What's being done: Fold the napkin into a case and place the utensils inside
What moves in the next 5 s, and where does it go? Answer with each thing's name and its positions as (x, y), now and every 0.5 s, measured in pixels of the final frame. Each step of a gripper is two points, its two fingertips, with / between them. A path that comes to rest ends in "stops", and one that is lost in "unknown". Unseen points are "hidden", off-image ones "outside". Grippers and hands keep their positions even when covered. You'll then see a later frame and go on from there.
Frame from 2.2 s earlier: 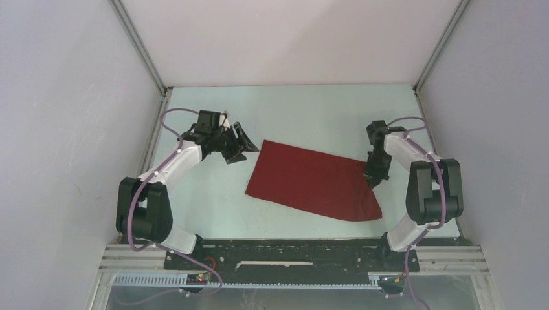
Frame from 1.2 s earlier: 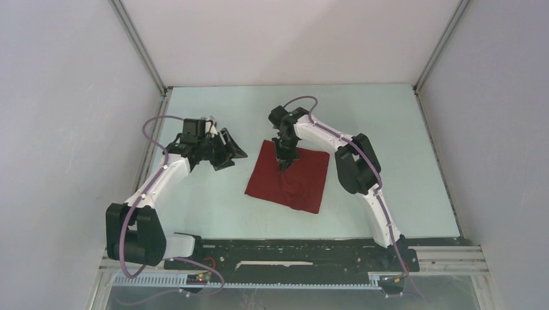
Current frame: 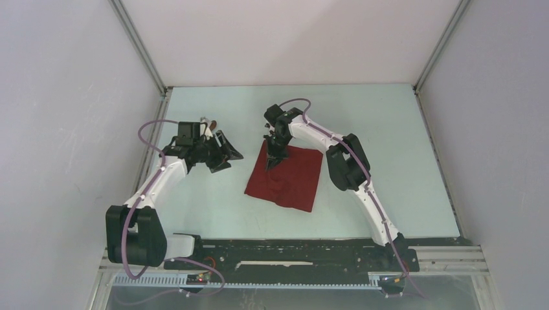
robot's left gripper: (230, 165)/(241, 157) (230, 169)/(241, 161) (239, 180)/(251, 173) (236, 179)/(248, 172) (223, 171)/(235, 164) (242, 178)/(254, 174) (241, 182)/(253, 178) (238, 194)/(249, 190) (246, 197)/(251, 195) (248, 191)/(248, 191) (247, 192)/(247, 192)
robot's right gripper: (268, 170)/(268, 170) (268, 166)/(284, 169) (280, 180)/(295, 184) (271, 181)/(283, 188) (244, 175)/(255, 180) (297, 194)/(312, 198) (299, 208)/(310, 214) (299, 202)/(309, 208) stops

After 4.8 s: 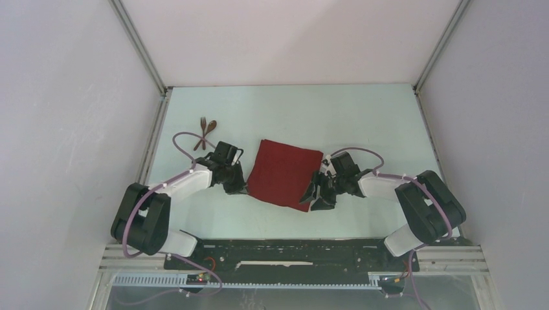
robot's left gripper: (247, 191)/(247, 191) (246, 191)/(246, 191) (246, 188)/(246, 188) (245, 188)/(245, 188) (245, 189)/(245, 189) (237, 189)/(246, 186) (255, 184)/(260, 181) (253, 184)/(259, 179) (265, 148)/(272, 142) (272, 134)/(277, 127) (279, 129)/(284, 122)
robot's right gripper: (300, 202)/(311, 208) (299, 201)/(311, 208) (295, 201)/(308, 207) (286, 190)/(298, 196) (285, 198)/(296, 205) (285, 188)/(296, 195) (281, 178)/(291, 188) (293, 179)/(303, 188) (296, 148)/(304, 158) (308, 148)/(315, 160) (307, 142)/(313, 154)

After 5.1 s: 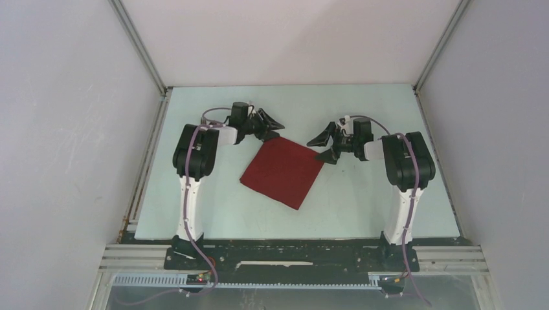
dark red napkin: (283, 170) (283, 170) (283, 170) (283, 170) (290, 172) (302, 176) stops
robot's left gripper: (279, 134)/(283, 126) (271, 129)/(279, 121) (254, 140)/(264, 134) (249, 159)/(259, 154) (249, 159)/(259, 154) (256, 185)/(263, 182) (269, 204)/(275, 201) (276, 201)/(276, 201) (271, 197)/(271, 197) (268, 198)/(268, 198) (265, 199)/(268, 197)
robot's right gripper: (309, 144)/(315, 157) (311, 154)/(325, 165) (295, 201)/(308, 210) (293, 204)/(299, 209) (306, 205)/(306, 205) (335, 186)/(349, 194) (327, 180)/(341, 186) (329, 180)/(343, 185) (324, 181)/(338, 186) (310, 189)/(324, 196) (309, 192)/(322, 202)

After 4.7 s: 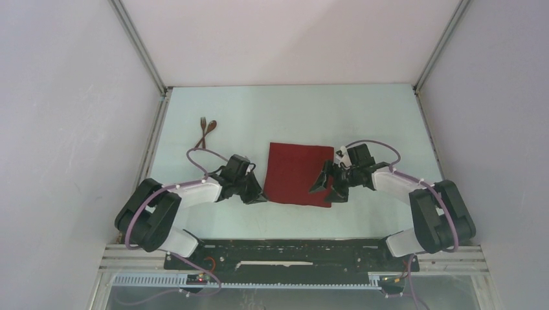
robot's left gripper: (267, 198)/(267, 198) (260, 194)/(267, 190) (273, 198)/(273, 198) (273, 197)/(273, 197) (273, 197)/(273, 197) (270, 194)/(271, 194) (271, 199)/(271, 199) (271, 199)/(271, 199) (269, 197)/(272, 195) (223, 176)/(235, 168) (198, 188)/(212, 178)
robot's right gripper: (310, 191)/(323, 200) (308, 192)/(321, 201) (307, 191)/(320, 200) (317, 191)/(327, 202) (317, 169)/(326, 179) (315, 154)/(325, 166) (266, 149)/(275, 159) (260, 138)/(269, 148) (267, 117)/(278, 127) (269, 167)/(283, 161) (258, 192)/(270, 189)

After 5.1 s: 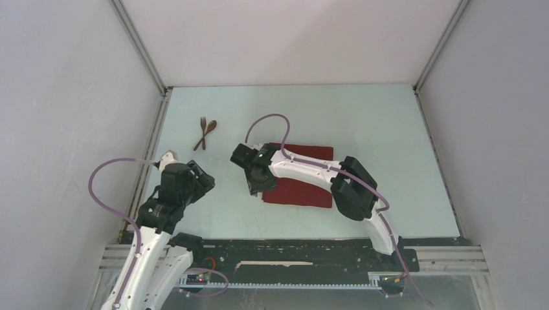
robot's left gripper: (197, 189)/(211, 178) (197, 189)/(211, 178) (198, 189)/(212, 178) (198, 189)/(212, 178) (198, 189)/(212, 179) (201, 187)/(216, 177) (212, 186)/(226, 177) (214, 186)/(228, 177) (214, 186)/(228, 177) (231, 181)/(244, 173) (274, 154)/(277, 151)
robot's right gripper: (258, 193)/(269, 191) (259, 198)/(268, 196) (262, 199)/(268, 198) (265, 198)/(265, 198) (266, 194)/(266, 194) (287, 182)/(287, 182) (312, 163)/(312, 163) (322, 143)/(322, 143) (323, 146)/(323, 146) (325, 148)/(325, 148) (316, 159)/(331, 162)

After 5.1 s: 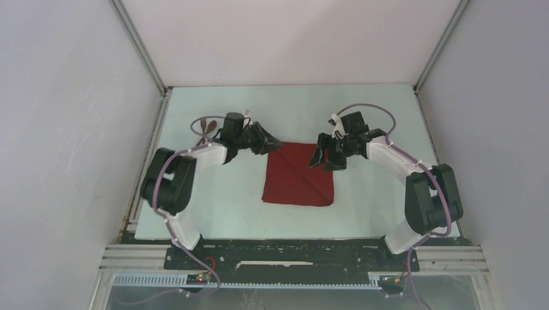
robot's left gripper: (280, 146)/(282, 143) (288, 136)/(289, 134) (286, 141)/(288, 138) (284, 144)/(289, 139) (282, 149)/(287, 144) (281, 150)/(285, 146) (283, 146)/(287, 142) (281, 145)/(289, 139) (282, 144)/(290, 136) (280, 144)/(287, 136) (283, 141)/(291, 132)
robot's right gripper: (310, 166)/(323, 169) (308, 181)/(318, 188) (320, 180)/(332, 186) (327, 196)/(333, 199) (328, 196)/(330, 197) (325, 199)/(329, 201) (327, 199)/(328, 200) (327, 194)/(335, 199) (309, 182)/(319, 190) (312, 185)/(320, 194) (303, 167)/(312, 176)

